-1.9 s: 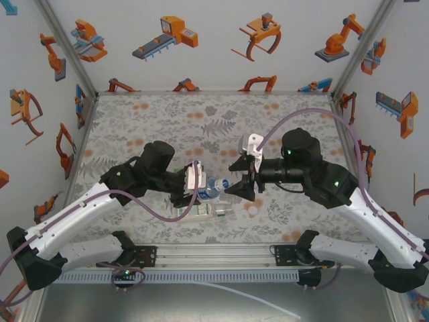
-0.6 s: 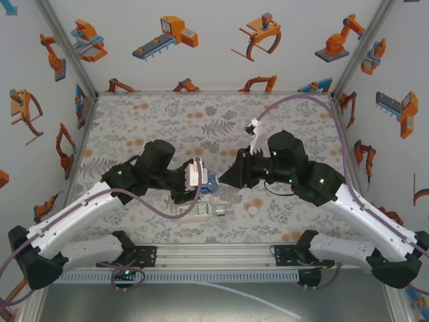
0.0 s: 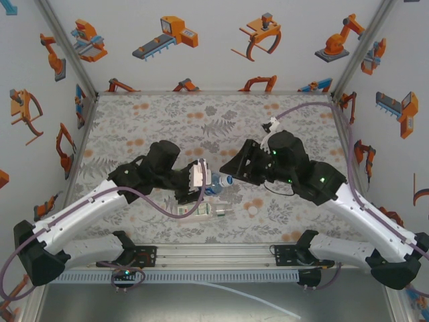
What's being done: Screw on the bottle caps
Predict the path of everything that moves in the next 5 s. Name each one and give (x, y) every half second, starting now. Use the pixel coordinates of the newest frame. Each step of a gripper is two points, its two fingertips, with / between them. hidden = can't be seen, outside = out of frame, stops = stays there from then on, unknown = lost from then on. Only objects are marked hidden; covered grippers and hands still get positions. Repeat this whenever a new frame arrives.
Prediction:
robot's right gripper: (228, 156)/(237, 162) (227, 166)/(233, 155) (225, 184)/(225, 167) (222, 185)/(222, 172) (221, 183)/(222, 173) (228, 163)/(234, 165) (230, 157)/(239, 163) (224, 173)/(230, 157) (224, 189)/(223, 173) (221, 187)/(221, 176) (224, 165)/(229, 165)

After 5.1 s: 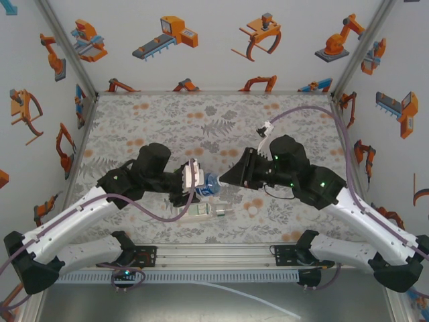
blue and white cap: (223, 180) (227, 184) (225, 187) (225, 188) (224, 188) (221, 185) (221, 180) (223, 186) (222, 188) (223, 186) (225, 180)
robot's right gripper: (226, 164)/(231, 166) (226, 156)/(236, 160) (225, 172)/(232, 157) (222, 190)/(222, 173) (222, 190)/(221, 177) (219, 174)/(222, 169) (227, 164)/(232, 168) (221, 169)/(229, 161) (221, 191)/(220, 176) (219, 190)/(218, 179) (226, 163)/(232, 163)

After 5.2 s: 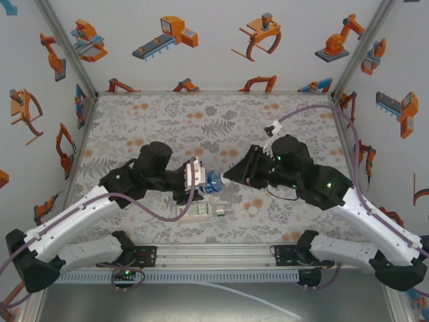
blue-label bottle: (210, 183) (207, 188) (205, 191) (205, 193) (204, 193) (205, 189) (209, 180) (226, 158) (240, 134) (242, 125) (242, 124)
blue and white cap: (226, 177) (224, 183) (222, 188) (222, 189) (222, 189) (221, 184) (224, 174) (232, 160) hidden hidden hidden
robot's left gripper: (209, 178)/(209, 195) (208, 181)/(208, 197) (205, 186)/(205, 203) (206, 188)/(205, 205) (206, 189)/(204, 206) (205, 184)/(205, 200) (203, 172)/(206, 201) (191, 167)/(200, 194) (163, 154)/(185, 168) (164, 160)/(185, 172) (166, 161)/(187, 173)
robot's right gripper: (231, 160)/(237, 164) (227, 154)/(237, 155) (220, 182)/(222, 165) (221, 193)/(219, 179) (220, 189)/(219, 179) (225, 166)/(230, 166) (227, 158)/(233, 161) (240, 134)/(248, 136) (241, 112)/(248, 112) (240, 106)/(247, 105) (237, 106)/(250, 104)

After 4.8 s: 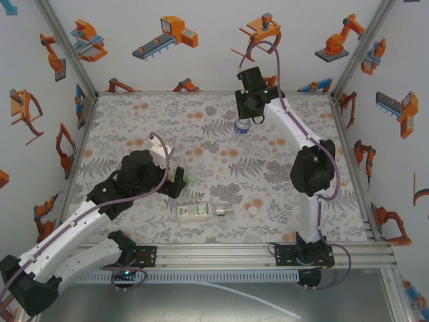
clear bottle with green and white label: (203, 211) (203, 211) (203, 211) (203, 211) (203, 211) (203, 211) (204, 211) (201, 216) (197, 218) (193, 215) (192, 213)
robot's left gripper: (165, 161)/(187, 173) (168, 163)/(189, 175) (171, 169)/(191, 178) (169, 172)/(190, 180) (166, 172)/(186, 181) (165, 173)/(186, 181) (169, 173)/(189, 182) (185, 182)/(197, 195) (198, 194)/(206, 207) (201, 200)/(207, 212) (201, 200)/(207, 211)
robot's right gripper: (239, 106)/(247, 105) (238, 106)/(251, 104) (231, 127)/(244, 121) (214, 187)/(218, 172) (215, 214)/(214, 197) (213, 218)/(212, 206) (215, 216)/(214, 206) (220, 216)/(217, 204) (215, 208)/(209, 198) (213, 204)/(206, 195) (209, 203)/(203, 194)

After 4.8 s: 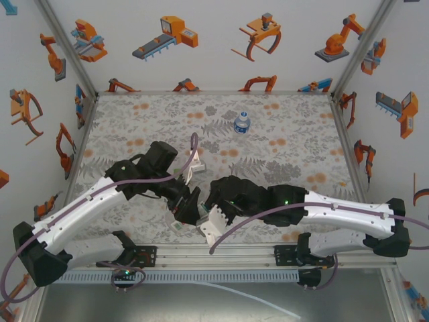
clear bottle with green and white label: (192, 214) (191, 213) (191, 212) (190, 200) (188, 190) (186, 184) (185, 180) stops
robot's left gripper: (201, 200)/(207, 211) (201, 201)/(206, 211) (203, 203)/(206, 211) (196, 196)/(202, 206) (186, 183)/(194, 192) (183, 179)/(192, 187) stops
robot's right gripper: (211, 204)/(204, 195) (210, 202)/(203, 193) (211, 201)/(204, 192) (214, 200)/(207, 182) (225, 171)/(241, 152) (242, 185)/(261, 183) (244, 198)/(260, 198) (244, 196)/(258, 196) (245, 196)/(258, 197) (245, 198)/(258, 199) (246, 199)/(254, 199)

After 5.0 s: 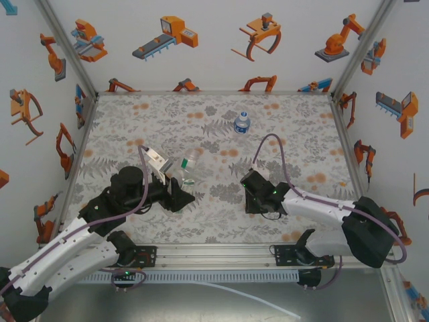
clear bottle with green and white label: (186, 180) (187, 179) (188, 178) (187, 178) (188, 179) (187, 180) (186, 181) (187, 181) (187, 181) (186, 187) (184, 201)
white cap: hidden hidden (243, 213) (245, 213) (245, 213) hidden hidden hidden hidden hidden (226, 195)
robot's left gripper: (184, 179)/(193, 186) (186, 179)/(195, 186) (188, 179)/(196, 186) (187, 179)/(195, 186) (187, 179)/(195, 186) (186, 180)/(194, 187) (186, 181)/(194, 188) (187, 181)/(195, 188) (187, 181)/(195, 188) (188, 187)/(195, 197) (187, 198)/(188, 214)
robot's right gripper: (246, 199)/(254, 199) (235, 197)/(239, 198) (242, 200)/(248, 202) (245, 197)/(257, 200) (239, 200)/(251, 199) (237, 201)/(247, 200) (235, 203)/(246, 203) (235, 203)/(246, 203) (235, 203)/(245, 202) (229, 190)/(238, 187) (224, 191)/(228, 181)

